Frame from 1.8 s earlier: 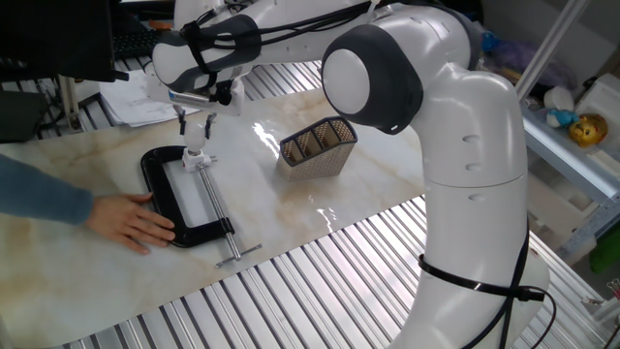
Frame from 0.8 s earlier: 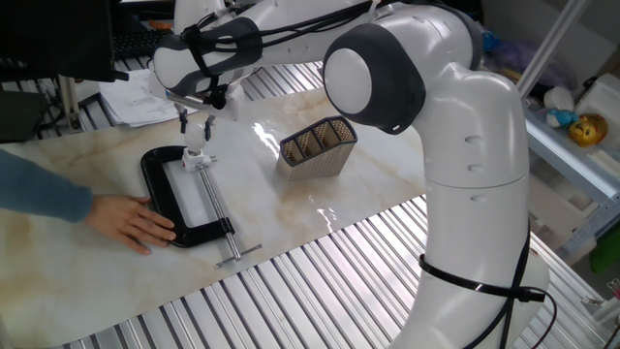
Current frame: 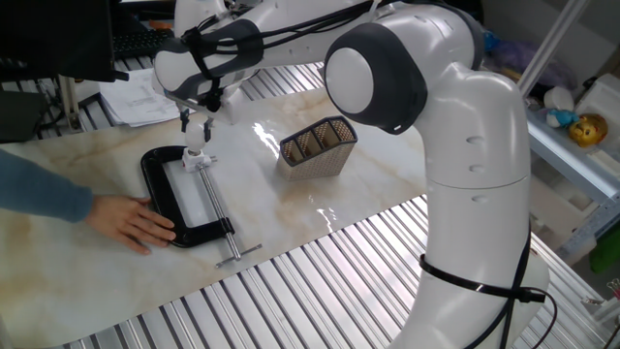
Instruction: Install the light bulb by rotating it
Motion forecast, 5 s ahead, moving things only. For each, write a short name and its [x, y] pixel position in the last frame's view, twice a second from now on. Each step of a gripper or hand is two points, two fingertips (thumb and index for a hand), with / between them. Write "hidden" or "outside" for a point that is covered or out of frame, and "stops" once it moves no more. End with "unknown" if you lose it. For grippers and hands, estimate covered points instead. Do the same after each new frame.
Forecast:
gripper: [204, 139]/[188, 131] [203, 140]/[189, 131] [204, 140]/[190, 131] [203, 141]/[191, 130] [203, 141]/[192, 130] [203, 142]/[193, 130] [202, 142]/[193, 130] [201, 143]/[193, 130] [200, 143]/[193, 130] [200, 143]/[193, 130] [202, 170]/[192, 147]

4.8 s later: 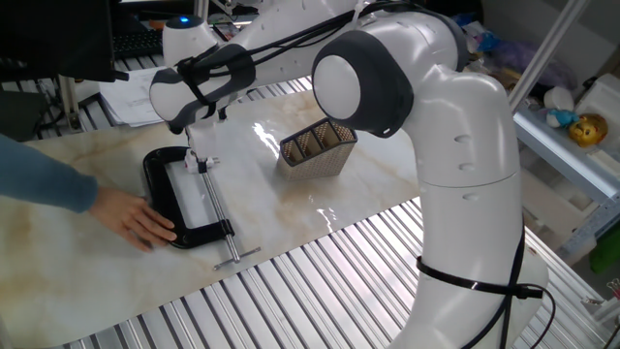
human hand on the right: [146, 200]/[174, 226] [147, 200]/[175, 226] [149, 200]/[176, 227] [149, 193]/[177, 227] [149, 185]/[177, 228] [149, 185]/[177, 228] [149, 185]/[177, 228] [149, 186]/[177, 228] [148, 188]/[174, 227] [151, 188]/[174, 228] [156, 192]/[180, 230]
gripper: [201, 163]/[193, 143] [203, 171]/[189, 149] [204, 171]/[184, 150] [205, 170]/[180, 152] [205, 171]/[178, 154] [206, 170]/[177, 154] [207, 169]/[177, 154] [207, 169]/[177, 154] [207, 167]/[177, 151] stops

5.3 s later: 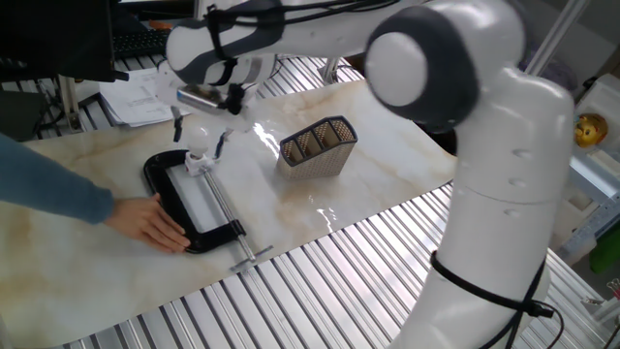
white light bulb: [198, 142] [231, 150] stops
black C-clamp: [198, 206] [226, 215] stops
white bulb socket: [200, 164] [229, 173] stops
human hand on the right: [159, 195]/[185, 232] [188, 202]/[211, 239] [181, 208]/[211, 239] [176, 207]/[212, 238] [158, 195]/[196, 207] [152, 181]/[190, 192] [155, 174]/[190, 193] [157, 175]/[190, 193] [169, 177]/[193, 193] [168, 181]/[195, 191] [175, 186]/[208, 201]
gripper: [216, 155]/[180, 141] [224, 149]/[186, 138] [240, 139]/[201, 137] [261, 130]/[223, 132] [252, 130]/[216, 131] [253, 131]/[217, 133] [250, 134]/[215, 136] [250, 138]/[215, 140] [248, 141]/[214, 143] stops

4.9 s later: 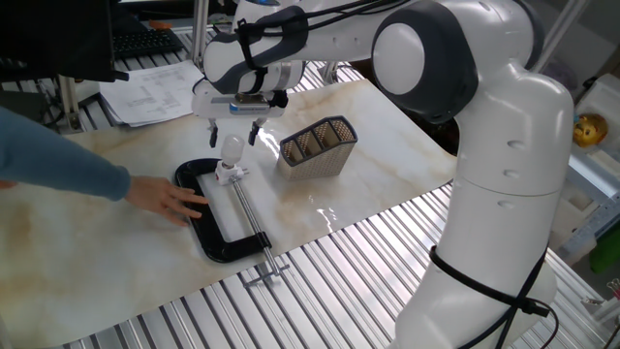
white light bulb: [232, 151] [232, 151] [232, 151] [232, 151] [233, 150] [233, 150] [228, 151] [223, 152] [219, 152] stops
gripper: [248, 144]/[214, 146] [249, 146]/[216, 148] [251, 149]/[218, 150] [249, 151]/[217, 150] [249, 151]/[217, 150] [249, 151]/[217, 150] [240, 151]/[223, 150] [231, 152]/[213, 151] [227, 152]/[208, 151] stops

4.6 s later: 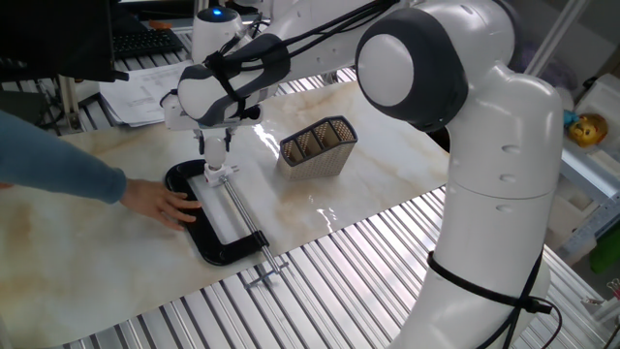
human hand on the right: [171, 191]/[201, 205] [171, 191]/[202, 205] [171, 191]/[202, 205] [172, 191]/[202, 205] [172, 191]/[202, 205] [172, 191]/[202, 205] [172, 191]/[202, 205] [181, 181]/[209, 194] [192, 169]/[217, 180] [203, 156]/[226, 167] [214, 144]/[234, 154]
gripper: [223, 150]/[204, 152] [225, 149]/[206, 151] [226, 149]/[207, 151] [230, 152]/[211, 151] [232, 154]/[213, 151] [232, 156]/[215, 150] [231, 158]/[216, 150] [231, 159]/[217, 150] [231, 157]/[216, 149] stops

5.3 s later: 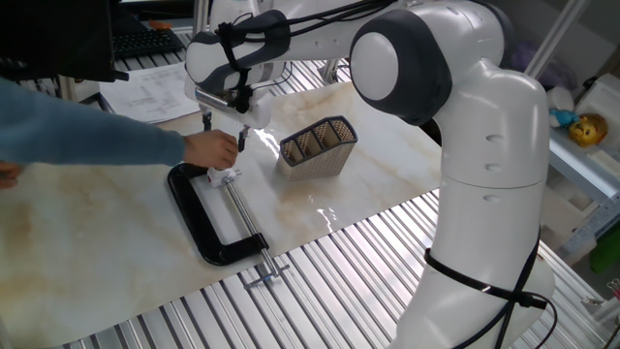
human hand on the right: [219, 139]/[237, 148] [219, 137]/[237, 148] [219, 137]/[237, 147] [221, 137]/[238, 147] [189, 103]/[203, 111] [147, 62]/[160, 65] [114, 28]/[125, 29] [122, 32]/[135, 35] [129, 37]/[145, 41] stops
gripper: [237, 150]/[210, 138] [247, 140]/[215, 128] [254, 135]/[221, 124] [266, 119]/[231, 113] [275, 109]/[239, 107] [281, 105]/[245, 105] [279, 108]/[244, 111] [282, 109]/[248, 117] stops

